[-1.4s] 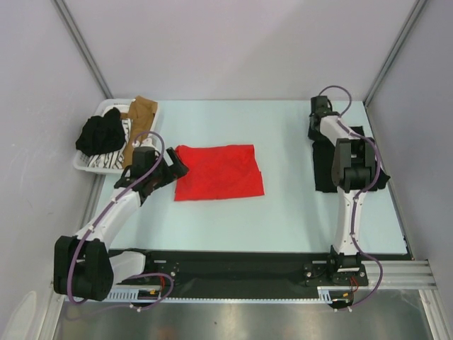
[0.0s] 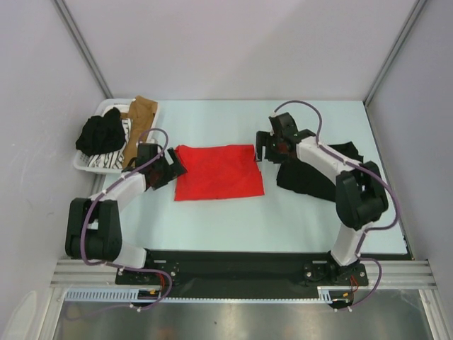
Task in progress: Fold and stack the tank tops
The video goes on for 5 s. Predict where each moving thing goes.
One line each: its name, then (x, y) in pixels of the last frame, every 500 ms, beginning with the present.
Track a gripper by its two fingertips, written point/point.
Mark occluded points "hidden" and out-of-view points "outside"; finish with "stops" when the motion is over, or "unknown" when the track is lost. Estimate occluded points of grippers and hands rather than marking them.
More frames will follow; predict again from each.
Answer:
red tank top: (218, 172) (218, 172) (218, 172) (223, 172) (231, 168) (234, 169) (234, 170) (234, 170) (234, 170) (235, 162) (237, 147)
robot's left gripper: (167, 182)/(185, 171) (172, 177)/(188, 167) (185, 168)/(185, 168) (198, 158)/(198, 158) (206, 144)/(206, 144) (201, 164)/(207, 161) (192, 162)/(210, 154) (204, 153)/(207, 151) (209, 152)/(209, 152) (205, 137)/(205, 137) (202, 132)/(202, 132)
robot's right gripper: (256, 160)/(274, 162) (246, 161)/(258, 164) (245, 165)/(245, 165) (251, 154)/(251, 154) (260, 147)/(260, 147) (260, 161)/(265, 162) (258, 160)/(275, 163) (256, 153)/(262, 154) (258, 156)/(259, 156) (255, 143)/(256, 143) (256, 135)/(256, 135)

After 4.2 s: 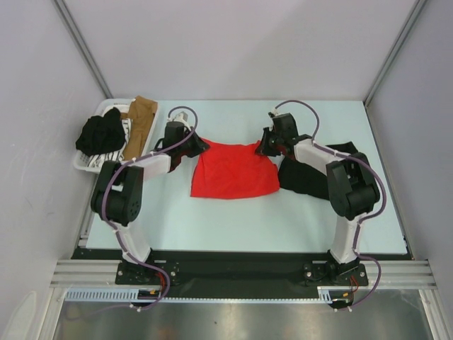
red tank top: (234, 171) (236, 155) (238, 140) (258, 137) (302, 154) (320, 174) stops
robot's left gripper: (208, 146)/(208, 146) (204, 140)/(204, 140) (201, 114)/(201, 114) (224, 104)/(224, 104) (277, 129)/(277, 129) (296, 143)/(296, 143) (303, 139)/(303, 139) (296, 134)/(296, 134) (271, 133)/(288, 127) (214, 123)/(237, 118) (165, 185)/(187, 182)
robot's right gripper: (257, 152)/(258, 152) (256, 144)/(257, 144) (260, 121)/(260, 121) (289, 110)/(289, 110) (340, 140)/(340, 140) (361, 167)/(361, 167) (363, 164)/(363, 164) (358, 155)/(358, 155) (358, 145)/(371, 162) (329, 138)/(348, 149) (292, 178)/(311, 180)

